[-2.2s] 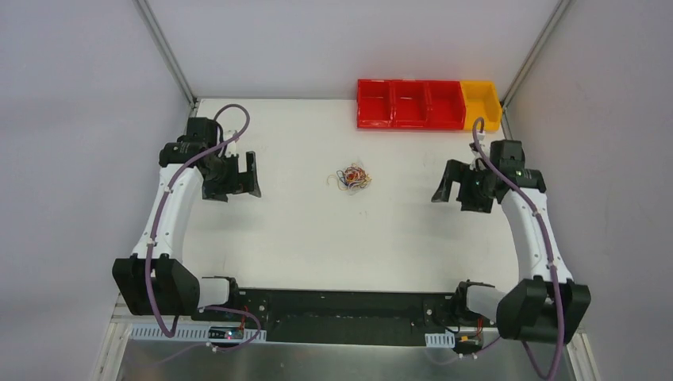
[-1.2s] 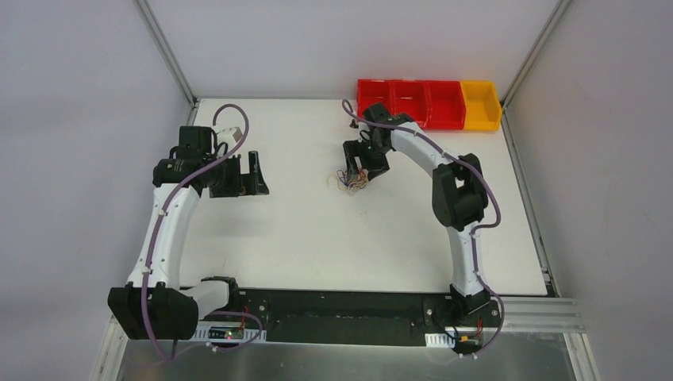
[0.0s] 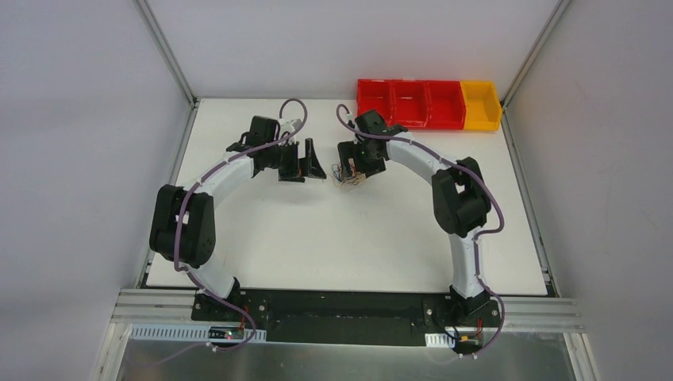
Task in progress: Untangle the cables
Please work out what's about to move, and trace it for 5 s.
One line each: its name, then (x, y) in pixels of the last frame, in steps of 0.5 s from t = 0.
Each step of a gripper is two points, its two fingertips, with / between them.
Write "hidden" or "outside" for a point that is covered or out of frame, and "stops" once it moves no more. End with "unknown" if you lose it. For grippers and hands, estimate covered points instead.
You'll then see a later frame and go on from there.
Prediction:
tangle of multicoloured cables: (349, 177) (340, 195) (338, 190) (363, 188) (406, 196) (417, 200) (410, 206) stops
dark blue cable: (345, 175) (338, 195) (332, 191) (315, 185) (270, 194) (251, 200) (295, 199) (323, 200) (333, 201) (355, 189) (400, 157)
short white cable: (350, 177) (341, 194) (339, 190) (354, 188) (395, 198) (411, 202) (405, 205) stops
long white cable: (349, 177) (340, 195) (338, 191) (354, 189) (395, 199) (412, 203) (406, 207) stops
robot's left gripper: (305, 179)/(325, 175) (301, 184)/(321, 179) (324, 188)/(325, 188) (275, 180)/(276, 179) (223, 182)/(224, 181) (228, 183)/(229, 182) (282, 160)/(282, 160) (327, 169)/(328, 169) (332, 166)/(332, 167) (334, 165)/(334, 165) (288, 131)/(306, 130)
robot's right gripper: (343, 179)/(365, 176) (349, 194)/(349, 194) (346, 189)/(346, 189) (406, 184)/(406, 184) (464, 195)/(464, 195) (447, 196)/(447, 196) (396, 171)/(415, 172) (339, 180)/(351, 174) (334, 184)/(345, 178) (336, 178)/(336, 177) (404, 135)/(404, 135)

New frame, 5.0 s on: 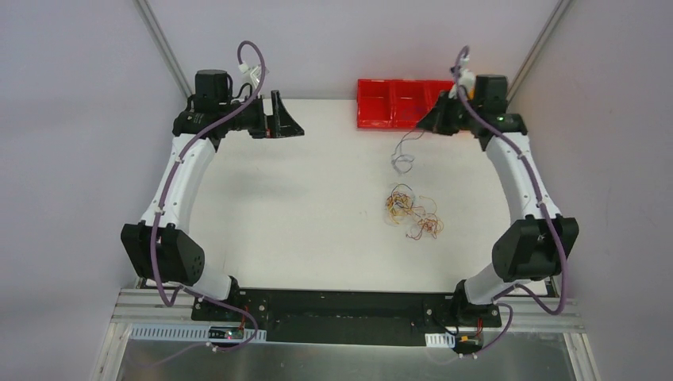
tangle of multicoloured cables: (411, 212) (411, 212) (411, 212) (411, 212) (410, 212) (390, 214) (357, 214) (347, 210) (336, 207) (333, 203) (332, 199)
dark blue cable: (404, 155) (486, 89) (480, 100) (477, 108) stops
short white cable: (405, 208) (405, 208) (405, 208) (405, 208) (404, 209) (385, 211) (354, 210) (344, 204) (334, 198) (330, 190) (327, 182)
long white cable: (407, 211) (407, 211) (407, 211) (407, 211) (406, 211) (386, 214) (354, 217) (344, 212) (333, 206) (329, 203) (327, 201)
robot's left gripper: (286, 131)/(305, 131) (279, 143)/(301, 143) (279, 150)/(302, 149) (312, 174)/(332, 176) (315, 186)/(334, 186) (318, 195)/(334, 193) (327, 185)/(341, 182) (341, 184)/(351, 186) (334, 176)/(344, 192) (341, 182)/(344, 190) (339, 168)/(339, 168)
robot's right gripper: (416, 126)/(416, 126) (505, 67)/(505, 67) (496, 68)/(508, 73) (457, 125)/(479, 129) (408, 213)/(427, 210) (378, 210)/(378, 210) (356, 191)/(356, 191) (346, 184)/(346, 184) (337, 177)/(337, 177) (331, 179)/(331, 179) (351, 142)/(362, 147)

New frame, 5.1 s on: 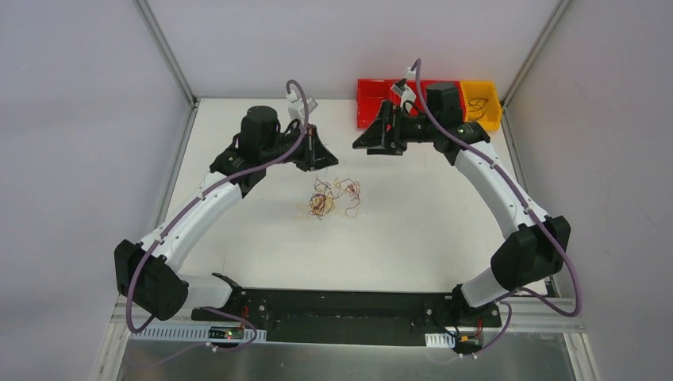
tangle of multicoloured cables: (331, 198) (318, 188) stops
short white cable: (326, 180) (319, 168) (293, 129) (298, 113) (326, 127) (342, 149) (347, 159) (424, 114) (437, 112) (445, 112) (447, 113)
long white cable: (326, 200) (321, 189) (319, 186) stops
robot's left gripper: (337, 160)/(338, 160) (328, 149)/(328, 149) (303, 118)/(303, 118) (298, 79)/(298, 78) (327, 126)/(327, 126) (344, 143)/(345, 143) (342, 144)/(344, 144) (312, 143)/(328, 140) (309, 152)/(326, 152) (307, 156)/(324, 156) (292, 162)/(314, 160)
robot's right gripper: (353, 146)/(365, 151) (317, 168)/(334, 167) (326, 192)/(332, 191) (349, 204)/(358, 203) (363, 162)/(379, 152) (345, 175)/(357, 164) (352, 171)/(352, 171) (412, 122)/(412, 122) (453, 73)/(453, 73) (447, 81)/(447, 81) (435, 103)/(455, 111)

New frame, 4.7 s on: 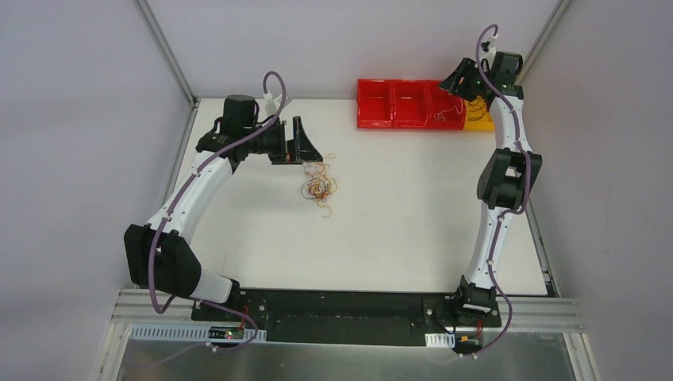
tangle of multicoloured cables: (319, 183) (319, 183) (319, 183) (333, 181) (354, 177) (374, 176) (397, 189) (403, 196) (404, 198) (406, 200) (386, 210)
long white cable: (319, 184) (319, 184) (319, 184) (322, 181) (328, 177) (326, 175) (307, 179) (295, 182) (296, 189) (296, 196) (296, 208)
robot's left gripper: (304, 160)/(323, 157) (287, 168)/(311, 168) (297, 171)/(311, 172) (312, 176)/(315, 176) (293, 172)/(294, 171) (262, 170)/(263, 169) (212, 156)/(213, 156) (180, 161)/(181, 161) (177, 173)/(178, 173) (202, 171)/(202, 170) (235, 172)/(236, 172)
robot's right gripper: (439, 86)/(449, 90) (430, 115)/(451, 121) (355, 165)/(372, 168) (323, 175)/(333, 178) (362, 180)/(362, 180) (420, 172)/(420, 172) (447, 193)/(447, 193) (465, 202)/(465, 202) (473, 204)/(473, 204) (452, 196)/(452, 196) (423, 212)/(439, 210)

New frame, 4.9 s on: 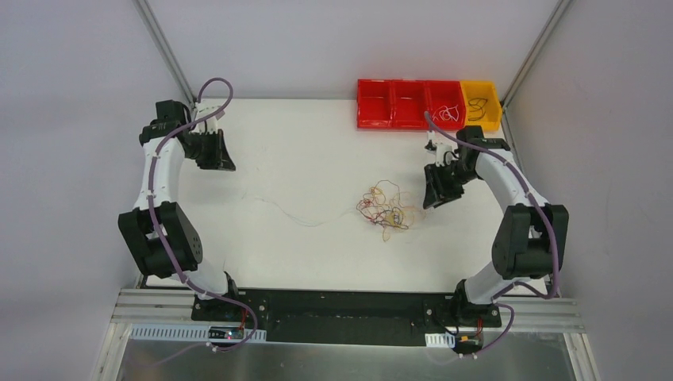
tangle of multicoloured cables: (385, 209) (391, 214) (398, 211) (404, 179) (388, 177) (382, 180) (398, 182) (414, 197) (389, 202) (381, 203) (381, 203)
long white cable: (296, 207) (299, 210) (302, 211) (310, 199) (306, 200) (302, 200) (290, 191) (265, 175) (285, 183) (289, 199) (281, 209)
robot's left gripper: (235, 167)/(236, 167) (236, 176)/(237, 176) (222, 173)/(223, 173) (209, 171)/(223, 172) (290, 158)/(303, 173) (345, 181)/(351, 192) (290, 155)/(290, 155) (267, 126)/(268, 126) (278, 119)/(279, 119) (273, 193)/(273, 193) (274, 207)/(275, 207)
robot's right gripper: (424, 206)/(432, 205) (392, 192)/(413, 186) (395, 210)/(395, 209) (424, 169)/(424, 169) (380, 165)/(380, 165) (378, 166)/(378, 166) (422, 177)/(422, 177) (412, 195)/(412, 195) (382, 187)/(393, 185) (351, 188)/(372, 178) (302, 207)/(319, 192)

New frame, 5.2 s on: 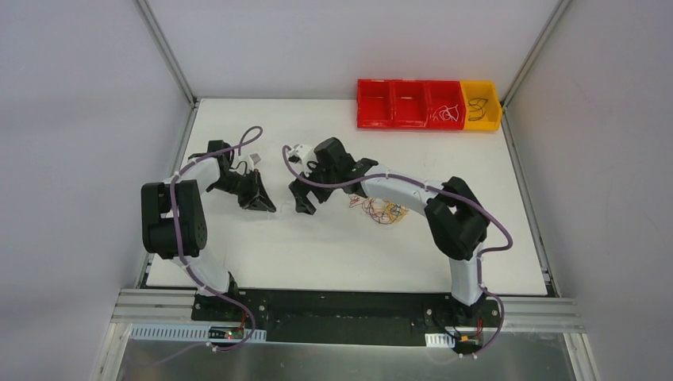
long white cable: (277, 211) (275, 212) (282, 208) (333, 161) (417, 106) (462, 97) (454, 94) (451, 95) (448, 97) (445, 102) (445, 107)
robot's left gripper: (275, 209)/(276, 208) (276, 211)/(276, 211) (273, 208)/(278, 204) (247, 172)/(268, 162) (244, 173)/(266, 164) (244, 174)/(266, 166) (245, 176)/(267, 167) (246, 179)/(268, 170) (246, 182)/(268, 172) stops
robot's right gripper: (297, 210)/(311, 190) (289, 230)/(294, 207) (296, 210)/(296, 210) (334, 147)/(334, 147) (431, 52)/(431, 52) (480, 21)/(480, 21) (485, 4)/(485, 4) (479, 9)/(479, 9) (467, 25)/(467, 25) (450, 87)/(450, 87) (442, 113)/(442, 113)

